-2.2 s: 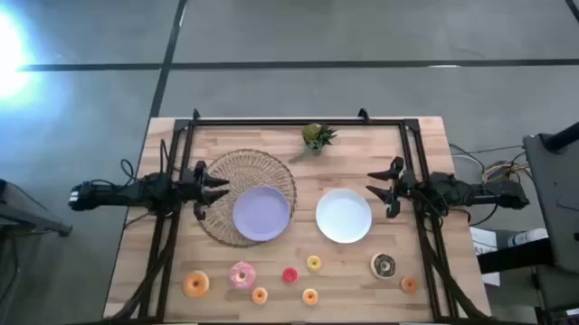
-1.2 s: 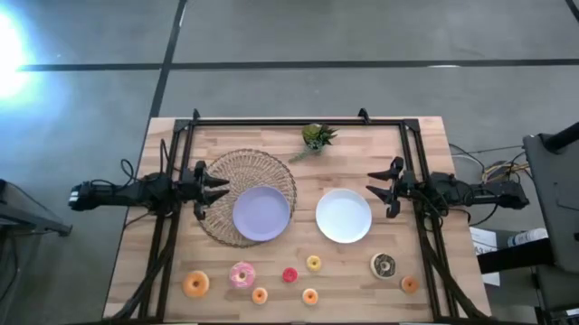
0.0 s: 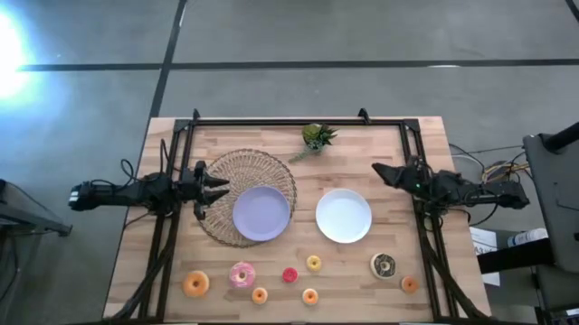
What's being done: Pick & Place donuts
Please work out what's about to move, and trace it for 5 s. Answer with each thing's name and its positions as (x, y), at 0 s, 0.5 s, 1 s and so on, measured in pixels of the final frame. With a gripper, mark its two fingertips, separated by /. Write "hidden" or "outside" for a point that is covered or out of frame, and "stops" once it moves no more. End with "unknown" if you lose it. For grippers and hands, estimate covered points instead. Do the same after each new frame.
robot's left gripper: (230, 184)/(230, 191) (230, 184)/(230, 191) (230, 184)/(230, 191) (230, 184)/(230, 191) (230, 184)/(230, 191) (230, 185)/(230, 191) (230, 185)/(230, 191) (230, 185)/(230, 191) (230, 184)/(230, 191) (224, 169)/(221, 167) (228, 211)/(226, 212)
robot's right gripper: (375, 165)/(372, 165) (364, 211)/(366, 210) (385, 238)/(389, 230) (391, 263)/(391, 248) (386, 266)/(386, 250) (374, 257)/(374, 255) (352, 213)/(353, 211) (357, 221)/(361, 210) (344, 227)/(344, 211) (329, 226)/(332, 212) (337, 223)/(343, 211)

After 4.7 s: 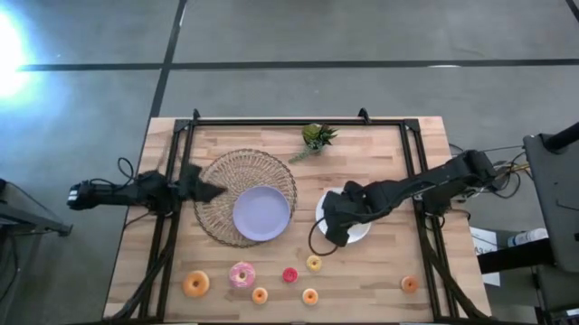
pink frosted donut: (242, 274) (242, 274) (242, 274) (243, 276) (245, 276) (245, 276) (246, 275) (267, 259) (299, 234) (332, 209) (331, 208)
robot's left gripper: (229, 191)/(226, 190) (225, 227)/(226, 229) (228, 250)/(231, 255) (237, 267)/(238, 274) (238, 267)/(241, 274) (240, 267)/(244, 280) (242, 265)/(245, 274) (277, 234)/(277, 235) (331, 199)/(331, 200) (329, 197)/(330, 204) (325, 205)/(325, 214)
robot's right gripper: (330, 221)/(335, 209) (342, 221)/(347, 209) (356, 211)/(362, 198) (362, 206)/(367, 194) (363, 206)/(368, 194) (361, 206)/(366, 194) (360, 207)/(365, 195) (368, 197)/(374, 185) (371, 190)/(378, 179) (373, 190)/(379, 178) (373, 196)/(379, 184)

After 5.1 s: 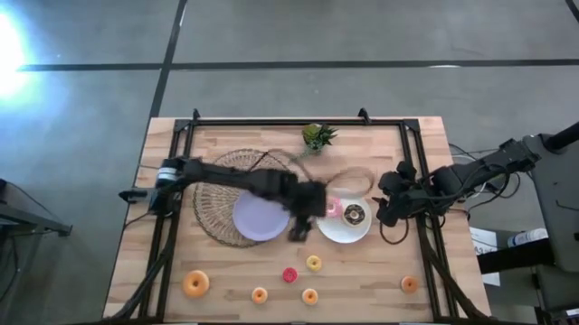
large donut with lavender icing: (195, 283) (195, 283) (195, 283) (195, 283) (196, 285) hidden (207, 274) (226, 262) (250, 248) (268, 241) (274, 231)
robot's left gripper: (315, 216)/(314, 224) (275, 231)/(276, 239) (211, 254)/(210, 263) (195, 268)/(194, 277) (192, 286)/(193, 296) (197, 290)/(199, 299) (205, 289)/(205, 289) (238, 262)/(238, 262) (248, 245)/(248, 245) (267, 243)/(267, 243) (276, 231)/(276, 231)
robot's right gripper: (373, 198)/(378, 186) (378, 238)/(380, 225) (357, 254)/(359, 241) (348, 249)/(351, 237) (346, 247)/(349, 235) (346, 245)/(349, 232) (344, 243)/(347, 230) (320, 231)/(321, 221) (292, 225)/(290, 211) (285, 231)/(279, 215) (285, 235)/(279, 220)

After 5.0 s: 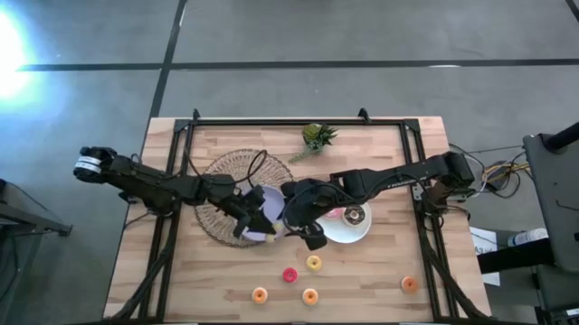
large donut with lavender icing: (274, 231) (275, 231) hidden hidden hidden (342, 227) stops
robot's left gripper: (276, 231)/(276, 231) (277, 229)/(277, 231) (276, 217)/(278, 222) (274, 217)/(276, 224) (273, 217)/(275, 223) (260, 230)/(263, 237) (239, 271)/(239, 281) (254, 291)/(253, 301) (259, 291)/(259, 301) (256, 283)/(257, 292) (260, 290)/(260, 299)
robot's right gripper: (285, 235)/(279, 220) (285, 228)/(284, 226) (324, 221)/(324, 221) (344, 229)/(344, 229) (344, 227)/(345, 218) (343, 216)/(341, 201) (338, 220)/(335, 205) (343, 219)/(339, 205) (351, 218)/(347, 204) stops

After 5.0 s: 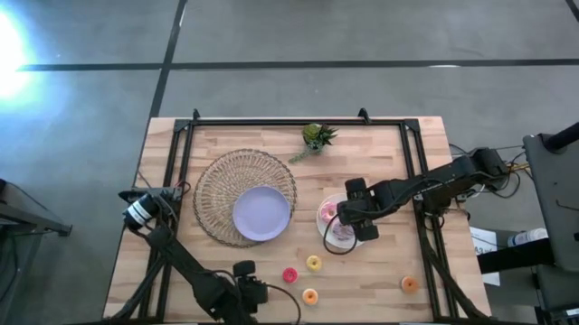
small donut with white icing: hidden hidden hidden (271, 276) (271, 245) (271, 237) (273, 232) hidden hidden hidden hidden
robot's left gripper: (260, 290)/(260, 299) (261, 292)/(261, 302) (261, 290)/(262, 293) (265, 285)/(265, 285) (270, 243)/(270, 243) (270, 238)/(270, 238) (273, 230)/(273, 230) (273, 229)/(273, 229) (268, 221)/(268, 226) (245, 198)/(248, 204) (237, 206)/(240, 212)
robot's right gripper: (352, 219)/(349, 205) (353, 219)/(350, 205) (351, 219)/(348, 205) (330, 224)/(325, 210) (302, 235)/(295, 221) (282, 236)/(274, 223) (277, 235)/(271, 223) (277, 227)/(275, 224) (281, 219)/(281, 219) (276, 224)/(276, 224) (273, 221)/(275, 216)

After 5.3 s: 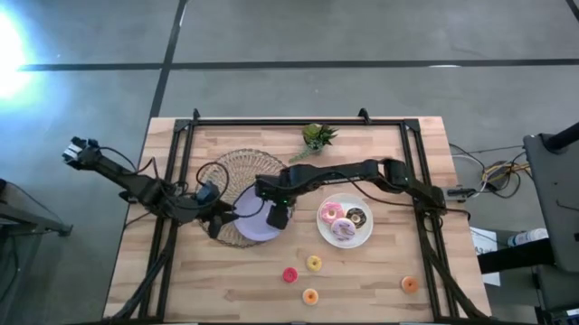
small yellow donut: (314, 263) (314, 263) (314, 263) (314, 263) (313, 263) hidden hidden hidden hidden hidden (267, 205)
robot's right gripper: (276, 212)/(279, 203) (311, 240)/(308, 230) (324, 273)/(316, 259) (320, 276)/(314, 264) (318, 276)/(314, 268) (309, 252)/(309, 251) (280, 209)/(280, 208) (266, 204)/(266, 203) (270, 211)/(268, 202) (295, 229)/(293, 218) (292, 270)/(289, 258)

